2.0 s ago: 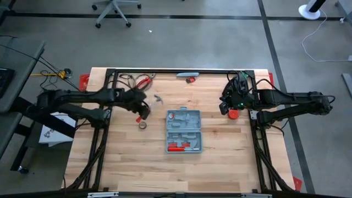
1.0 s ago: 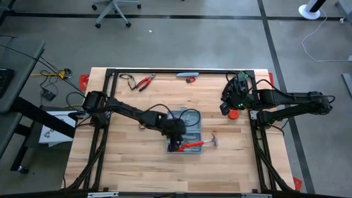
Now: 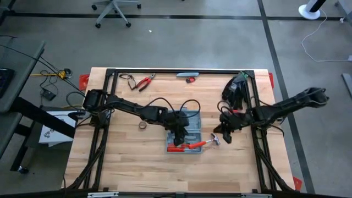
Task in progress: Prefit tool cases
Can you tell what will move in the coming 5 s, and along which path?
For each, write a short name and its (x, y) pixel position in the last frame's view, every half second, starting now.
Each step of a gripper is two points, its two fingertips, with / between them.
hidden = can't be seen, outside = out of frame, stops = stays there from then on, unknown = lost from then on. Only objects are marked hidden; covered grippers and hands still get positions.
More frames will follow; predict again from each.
red-handled claw hammer: (198, 144) (198, 144) (200, 139) (200, 135) (199, 127) (197, 125) (189, 127) (185, 134) (181, 141) (180, 140) (180, 135)
robot's left gripper: (188, 134)/(188, 134) (188, 130)/(188, 135) (187, 130)/(188, 134) (187, 129)/(188, 134) (188, 110)/(188, 116) (185, 110)/(183, 115) (185, 116)/(183, 121) (178, 126)/(178, 127) (172, 142)/(172, 143) (172, 144)/(172, 145) (173, 141)/(174, 142)
robot's right gripper: (214, 131)/(214, 130) (212, 140)/(211, 135) (210, 145)/(210, 141) (207, 143)/(208, 143) (204, 135)/(204, 134) (203, 133)/(203, 133) (194, 134)/(194, 134) (193, 130)/(193, 130) (191, 121)/(191, 120) (193, 129)/(194, 128) (194, 132)/(194, 130)

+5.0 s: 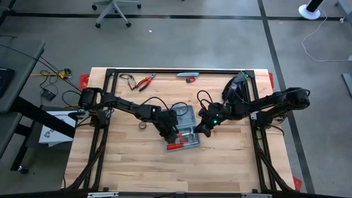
robot's left gripper: (173, 141)/(174, 142) (175, 143)/(177, 144) (173, 145)/(175, 146) (169, 141)/(172, 144) (167, 142)/(170, 146) (161, 141)/(165, 145) (164, 133)/(167, 138) (175, 129)/(177, 136) (172, 134)/(172, 140) (166, 132)/(166, 139) (162, 130)/(163, 137)
robot's right gripper: (194, 132)/(194, 130) (194, 132)/(194, 130) (196, 132)/(197, 130) (196, 132)/(197, 130) (196, 132)/(197, 130) (196, 131)/(197, 129) (197, 134)/(197, 134) (186, 140)/(186, 140) (184, 136)/(184, 136) (192, 133)/(192, 133) (188, 133)/(188, 133)

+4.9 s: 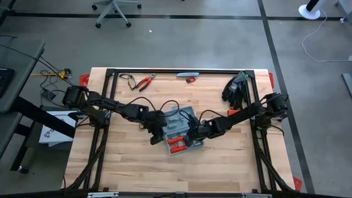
robot's left gripper: (163, 133)/(164, 139) (155, 117)/(158, 123) (145, 102)/(150, 105) (145, 106)/(151, 108) (148, 108)/(155, 109) (150, 108)/(151, 109) (157, 110)/(157, 111) (156, 110)/(156, 110) (154, 110)/(155, 114) (154, 110)/(155, 114) (151, 113)/(151, 114)
robot's right gripper: (188, 133)/(188, 133) (183, 129)/(183, 129) (180, 122)/(180, 122) (193, 111)/(193, 111) (201, 100)/(201, 100) (204, 99)/(204, 99) (205, 100)/(205, 100) (208, 107)/(208, 107) (211, 111)/(211, 111) stops

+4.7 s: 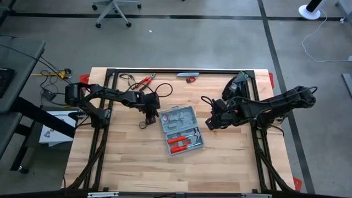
robot's left gripper: (153, 113)/(154, 116) (150, 111)/(150, 112) (154, 108)/(155, 109) (169, 130)/(169, 131) (174, 137)/(174, 138) (172, 137)/(173, 139) (173, 132)/(174, 134) (174, 130)/(174, 132) (172, 129)/(173, 131) (174, 132)/(174, 134) (173, 135)/(174, 136)
robot's right gripper: (212, 111)/(212, 111) (213, 111)/(213, 111) (215, 110)/(215, 110) (213, 108)/(213, 108) (212, 109)/(212, 109) (212, 109)/(212, 109) (200, 119)/(200, 119) (185, 134)/(185, 134) (183, 137)/(183, 137) (184, 135)/(184, 135) (185, 131)/(185, 131)

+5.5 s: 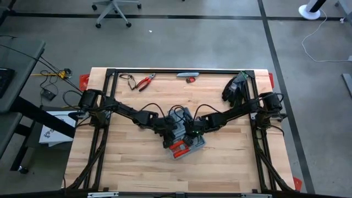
red-handled claw hammer: (184, 141) (182, 141) (182, 141) (182, 141) (182, 141) (182, 141) (177, 141) stops
robot's left gripper: (173, 137)/(173, 138) (174, 135)/(175, 136) (174, 135)/(175, 136) (170, 128)/(171, 130) (160, 129)/(160, 130) (158, 127)/(158, 128) (158, 125)/(159, 126) (153, 119)/(154, 120) (165, 102)/(165, 103) (165, 98)/(166, 98) (165, 94)/(166, 95)
robot's right gripper: (186, 134)/(186, 134) (185, 134)/(185, 134) (182, 132)/(182, 132) (190, 118)/(190, 118) (209, 129)/(209, 129) (201, 137)/(201, 137) (193, 141)/(193, 141) (197, 133)/(197, 133) (199, 116)/(199, 116) (203, 94)/(203, 94) (191, 81)/(191, 81)

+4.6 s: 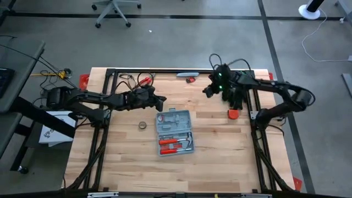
hex key set in red holder: (191, 80) hidden (191, 80) (187, 99) (194, 99) stops
robot's left gripper: (166, 97)/(167, 98) (165, 92)/(166, 93) (162, 89)/(162, 89) (162, 90)/(163, 90) (164, 100)/(164, 101) stops
robot's right gripper: (203, 92)/(203, 92) (189, 78)/(189, 78) (192, 82)/(192, 82) (191, 99)/(191, 99) (200, 100)/(200, 100) (213, 115)/(213, 115) (208, 114)/(208, 114) (201, 109)/(201, 109) (196, 99)/(196, 99) (196, 100)/(196, 96) (196, 100)/(196, 95)

